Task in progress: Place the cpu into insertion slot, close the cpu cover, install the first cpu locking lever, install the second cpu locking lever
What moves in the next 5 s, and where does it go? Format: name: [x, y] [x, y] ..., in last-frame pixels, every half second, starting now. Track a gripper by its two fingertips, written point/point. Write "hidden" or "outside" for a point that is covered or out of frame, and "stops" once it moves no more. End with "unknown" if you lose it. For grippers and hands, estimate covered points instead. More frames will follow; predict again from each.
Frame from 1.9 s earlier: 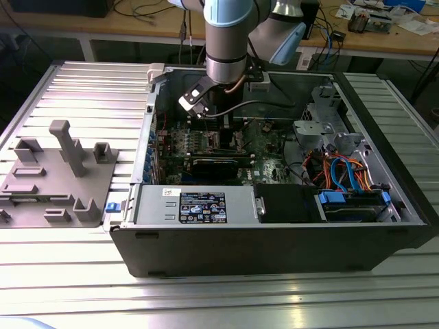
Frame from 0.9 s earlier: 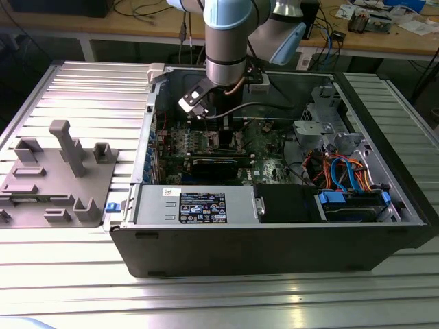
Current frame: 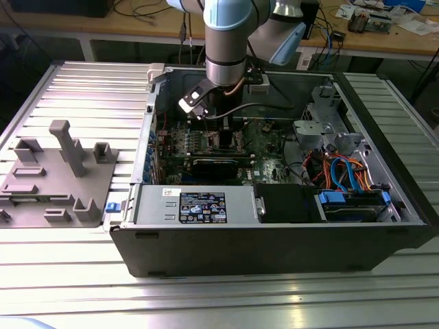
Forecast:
gripper: [224, 149]/[223, 135] [224, 149]/[223, 134] [224, 146]/[223, 132] [225, 143]/[223, 132] [224, 141]/[224, 136] [225, 138]/[225, 138] [226, 135]/[226, 135] [226, 133]/[226, 133] [227, 129]/[227, 129] [227, 126]/[227, 126] [228, 122]/[228, 121]

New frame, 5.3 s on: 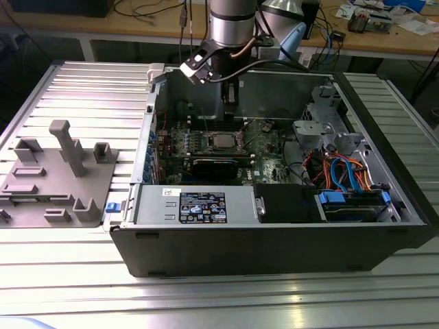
gripper: [228, 119]/[228, 119] [228, 117]/[228, 117] [229, 117]/[229, 117] [232, 118]/[232, 118] [234, 118]/[234, 118] [236, 118]/[236, 118] [239, 119]/[239, 118] stops

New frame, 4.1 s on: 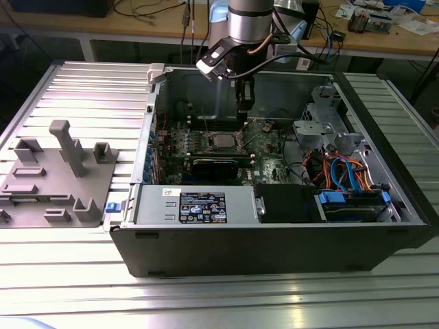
gripper: [241, 119]/[241, 119] [242, 119]/[242, 119] [242, 119]/[242, 119] [244, 119]/[244, 119] [245, 119]/[245, 119] [247, 119]/[247, 119] [248, 119]/[248, 119] [249, 119]/[249, 119] [252, 119]/[252, 119] [254, 120]/[254, 119] [255, 120]/[255, 120]

